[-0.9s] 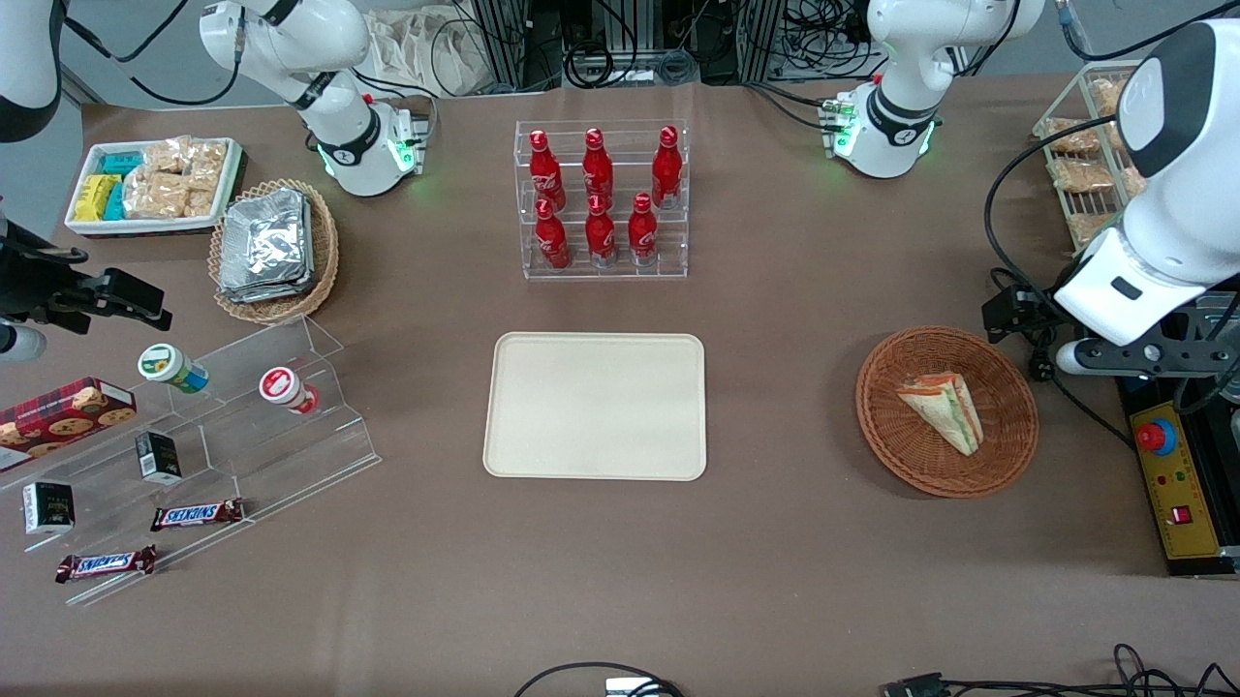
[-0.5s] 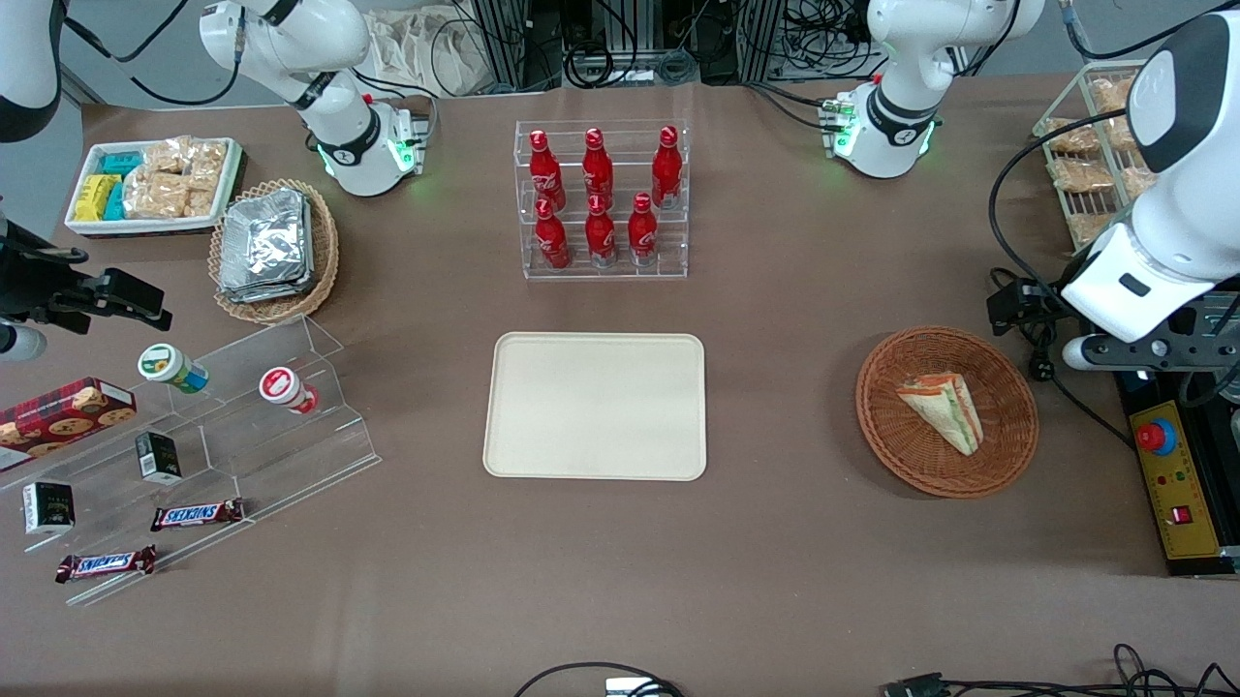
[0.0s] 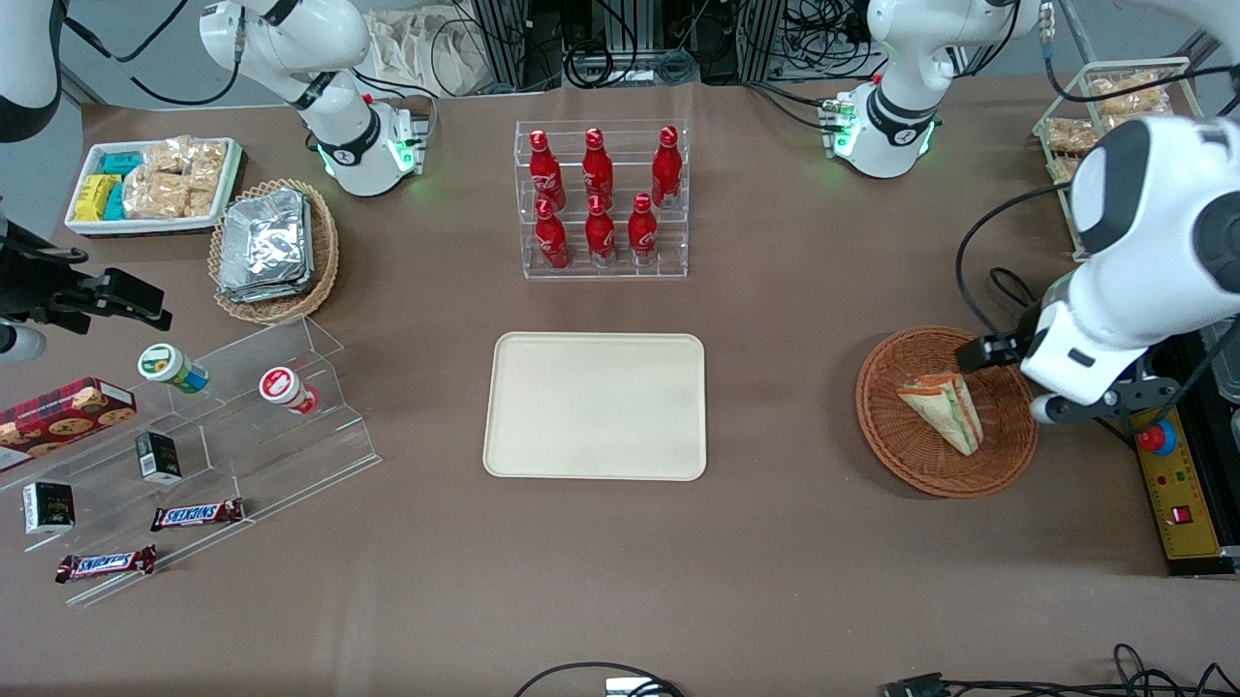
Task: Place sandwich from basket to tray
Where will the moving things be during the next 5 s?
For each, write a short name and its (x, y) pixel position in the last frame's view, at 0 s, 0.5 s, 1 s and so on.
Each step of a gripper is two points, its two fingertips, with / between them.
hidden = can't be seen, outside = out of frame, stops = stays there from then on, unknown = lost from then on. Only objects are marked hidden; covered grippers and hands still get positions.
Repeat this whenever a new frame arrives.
triangular sandwich: (944, 410) (944, 410) (944, 410) (944, 410) (944, 410) (958, 405) (986, 394) (938, 396) (825, 402) hidden (674, 418)
gripper: (969, 365)/(1040, 351) (949, 403)/(996, 371) (949, 404)/(989, 371) (946, 412)/(983, 379) (937, 412)/(971, 379) (956, 421)/(970, 406) (997, 393)/(1005, 387) (940, 392)/(949, 388) (819, 392)/(829, 392) (693, 400)/(702, 399) (675, 404)/(683, 403)

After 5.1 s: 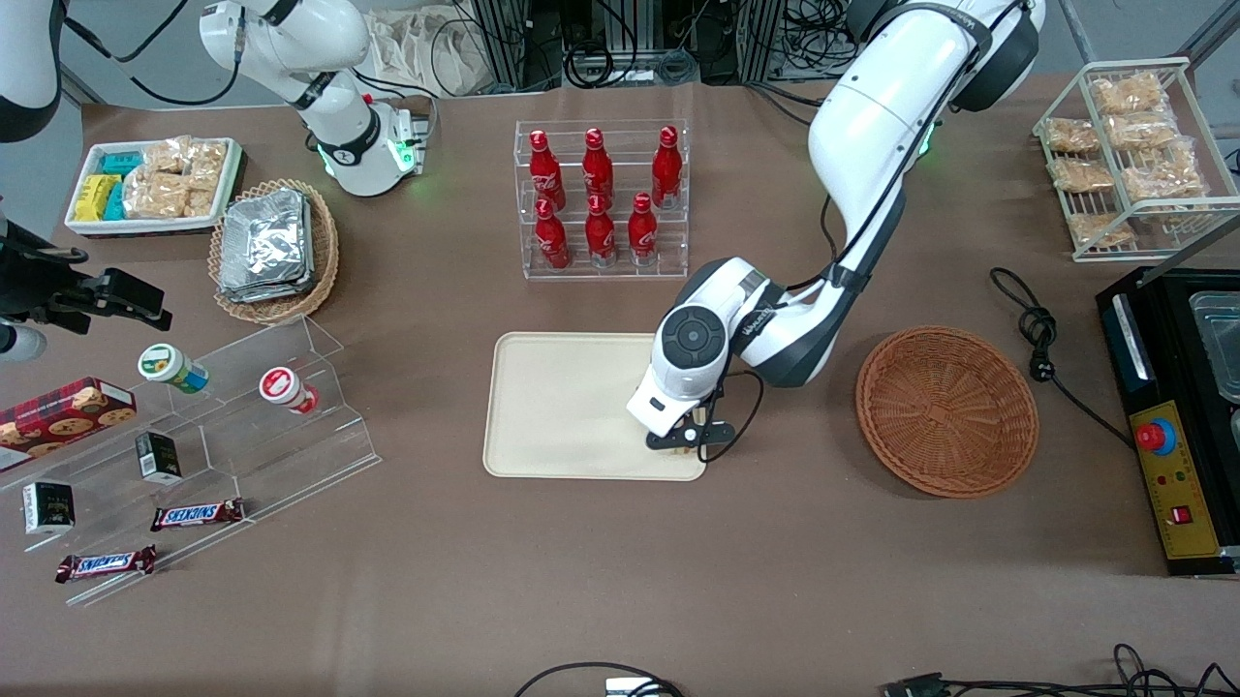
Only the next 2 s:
gripper: (675, 404)/(683, 403) (667, 406)/(687, 405) (655, 401)/(710, 399) (728, 343)/(787, 340) (874, 309)/(943, 304)

